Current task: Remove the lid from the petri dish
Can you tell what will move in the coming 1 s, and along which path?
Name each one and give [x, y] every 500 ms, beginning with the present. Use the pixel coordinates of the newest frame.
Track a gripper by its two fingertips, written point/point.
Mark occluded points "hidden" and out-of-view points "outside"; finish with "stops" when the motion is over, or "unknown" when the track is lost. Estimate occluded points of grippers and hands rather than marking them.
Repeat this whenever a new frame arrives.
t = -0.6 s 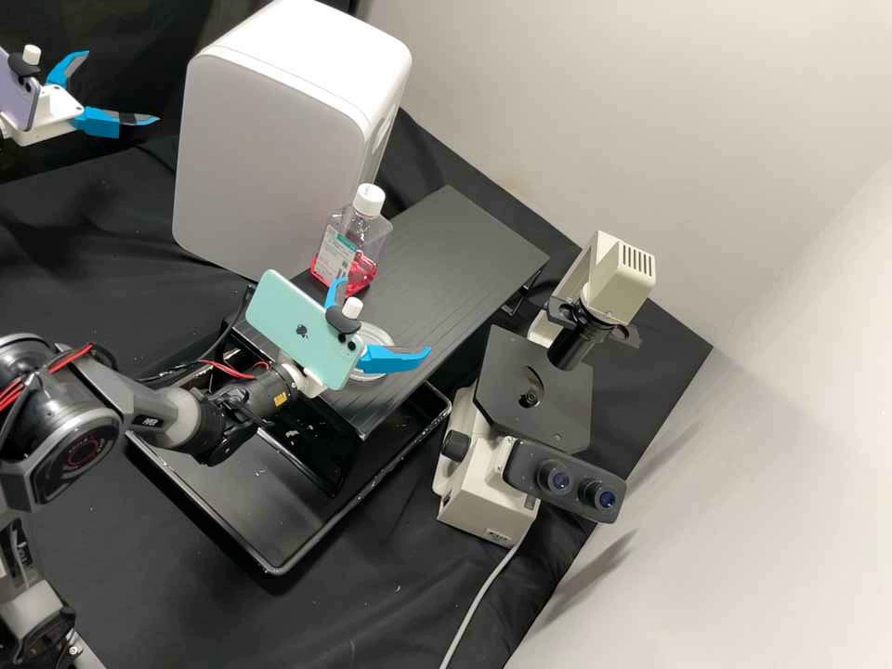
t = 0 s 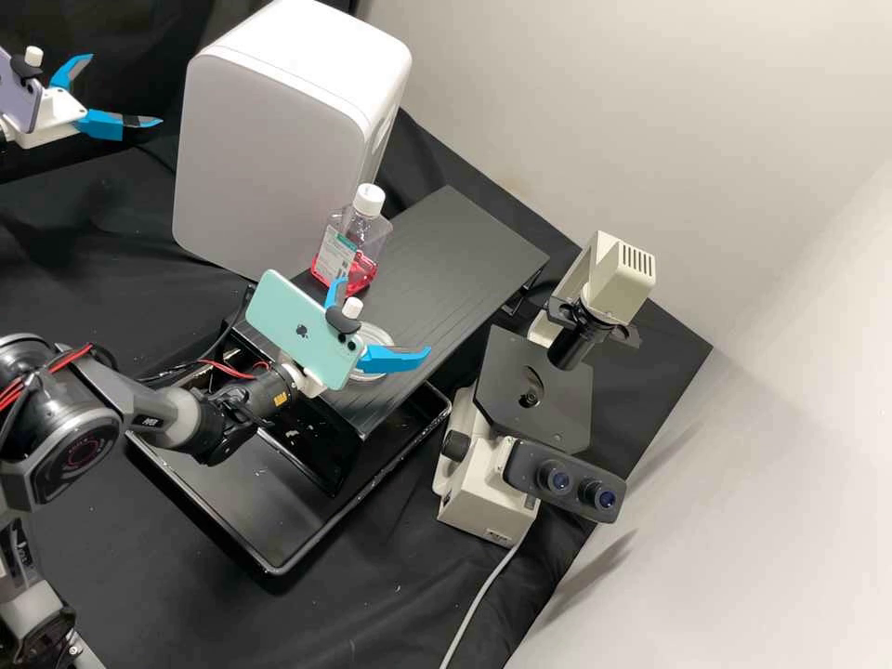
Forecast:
robot's left gripper: [153, 124]/[89, 68] [170, 189]/[128, 122] [154, 266]/[140, 195]

